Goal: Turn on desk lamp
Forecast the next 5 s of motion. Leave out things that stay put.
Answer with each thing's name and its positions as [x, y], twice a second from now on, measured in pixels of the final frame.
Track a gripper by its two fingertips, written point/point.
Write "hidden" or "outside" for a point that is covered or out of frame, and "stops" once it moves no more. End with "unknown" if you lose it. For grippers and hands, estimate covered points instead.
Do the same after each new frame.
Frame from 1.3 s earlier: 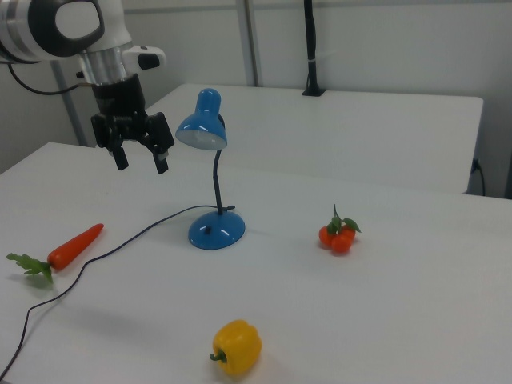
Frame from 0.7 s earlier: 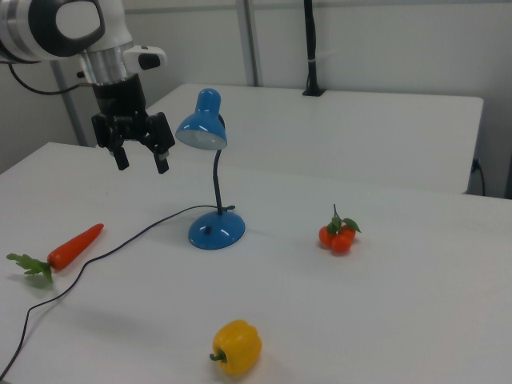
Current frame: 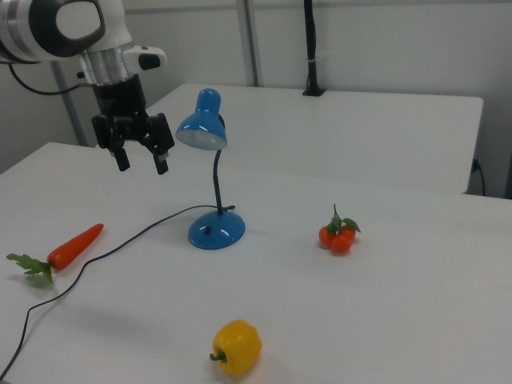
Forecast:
black robot gripper: [126, 170]/[162, 173] [136, 181]/[161, 183] [146, 192]/[160, 193] [158, 202]/[162, 202] [173, 211]/[176, 211] [188, 219]/[191, 220] [200, 227]/[204, 227] [202, 228]/[206, 229] stops

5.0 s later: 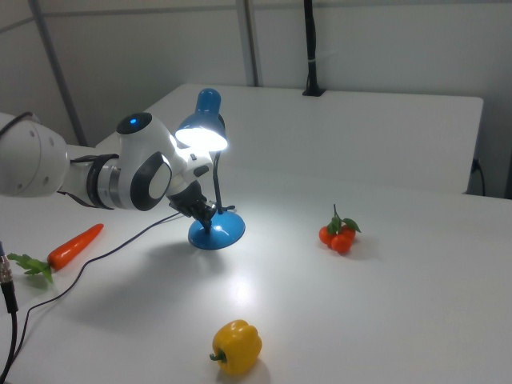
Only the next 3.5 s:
black robot gripper: [206, 230]/[209, 231] [192, 232]/[195, 233] [176, 226]/[180, 226] [154, 196]/[158, 196] [142, 179]/[157, 181] [135, 168]/[166, 173] [131, 165]/[167, 170] [130, 163]/[167, 169]

